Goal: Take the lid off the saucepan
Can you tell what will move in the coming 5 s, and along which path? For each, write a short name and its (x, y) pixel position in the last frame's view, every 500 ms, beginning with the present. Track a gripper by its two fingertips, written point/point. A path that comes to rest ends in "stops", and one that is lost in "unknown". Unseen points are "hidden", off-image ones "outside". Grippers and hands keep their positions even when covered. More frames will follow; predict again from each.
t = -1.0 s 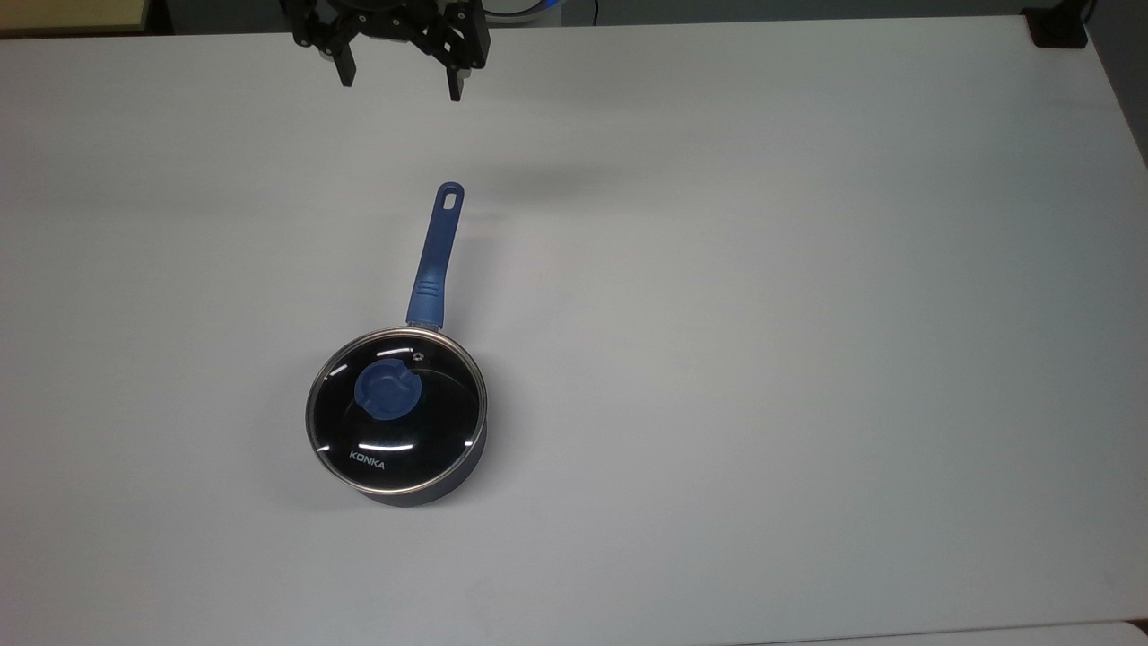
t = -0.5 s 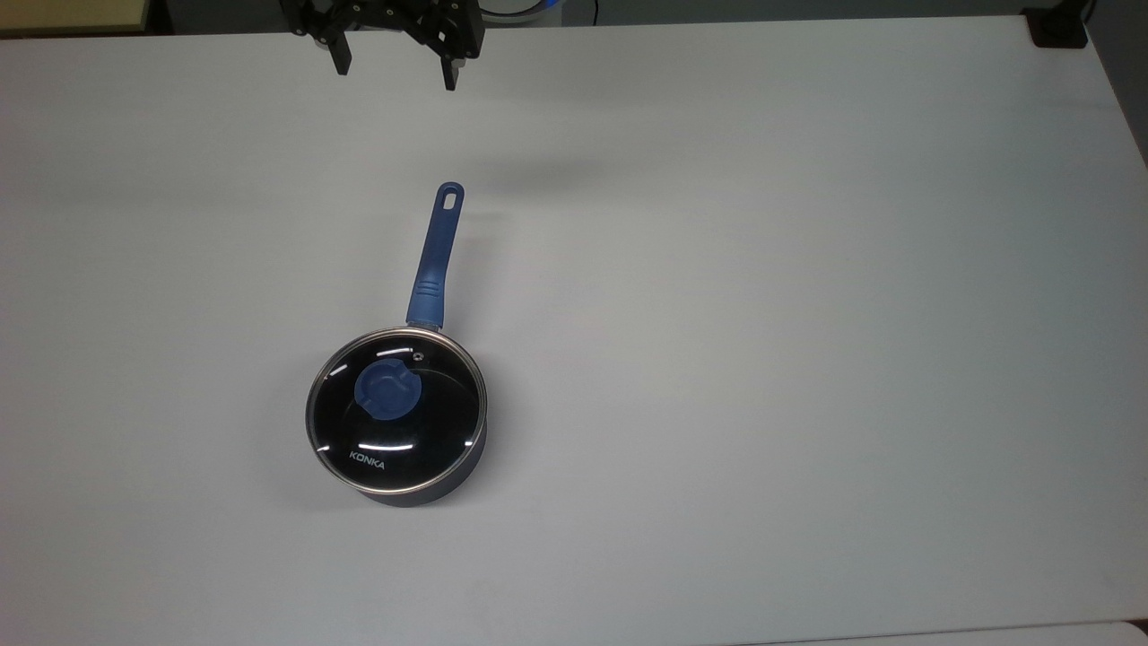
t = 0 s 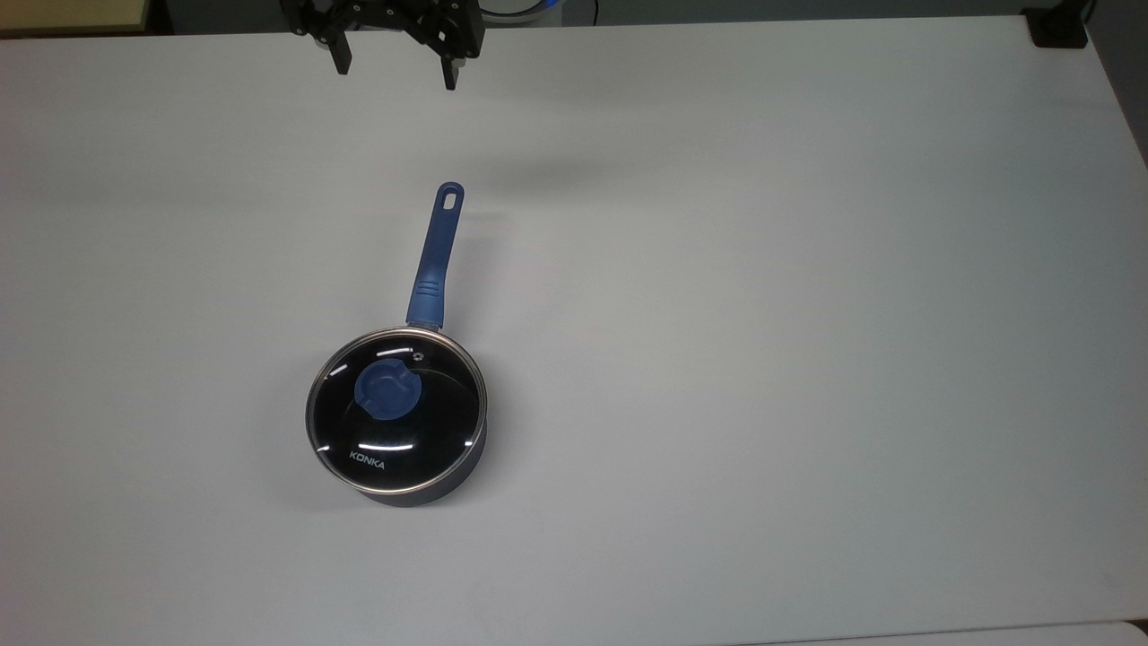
glass lid with blue knob: (395, 409) (395, 409) (395, 409) (395, 409) (395, 409) (395, 409) (389, 408) (378, 399) (480, 350) (622, 307) (688, 290)
gripper: (350, 71)/(447, 85) (339, 73)/(435, 88) (336, 192)/(419, 227) (344, 306)/(405, 358) (346, 355)/(401, 411) (370, 370)/(428, 425) (375, 386)/(413, 422) (367, 384)/(405, 420) (440, 338)/(487, 370) (616, 291)/(666, 315) (682, 274)/(727, 295)

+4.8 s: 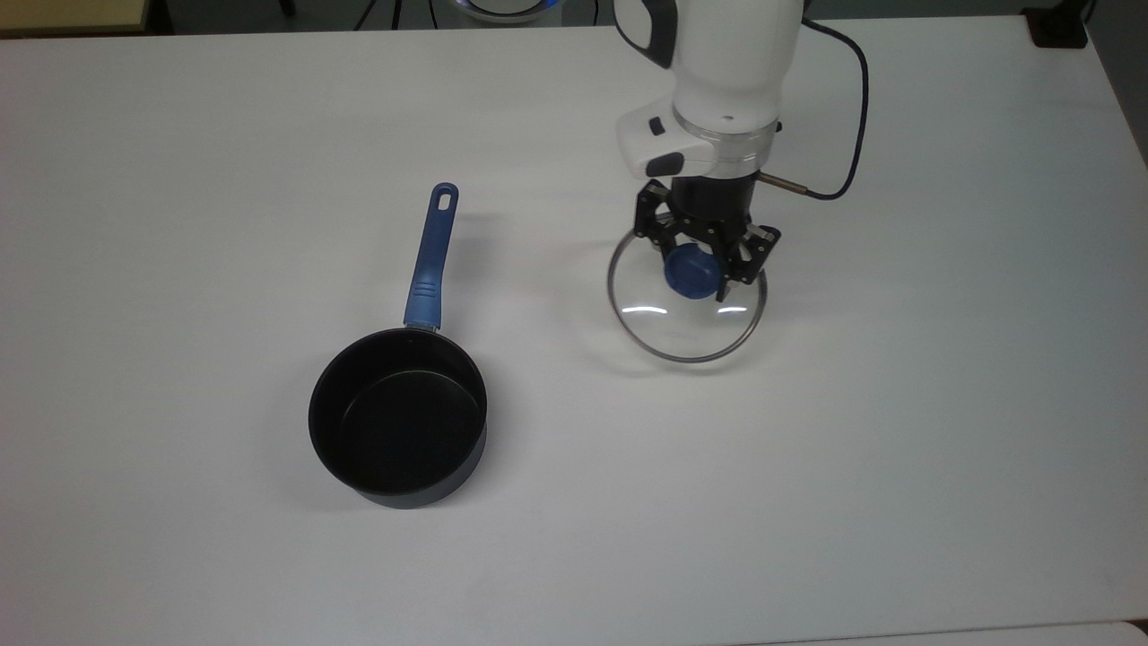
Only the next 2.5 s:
gripper: (672, 275)/(719, 296) (679, 278)/(723, 298) (676, 277)/(720, 297) (670, 272)/(721, 296) (643, 247)/(713, 280) (560, 164)/(647, 184)

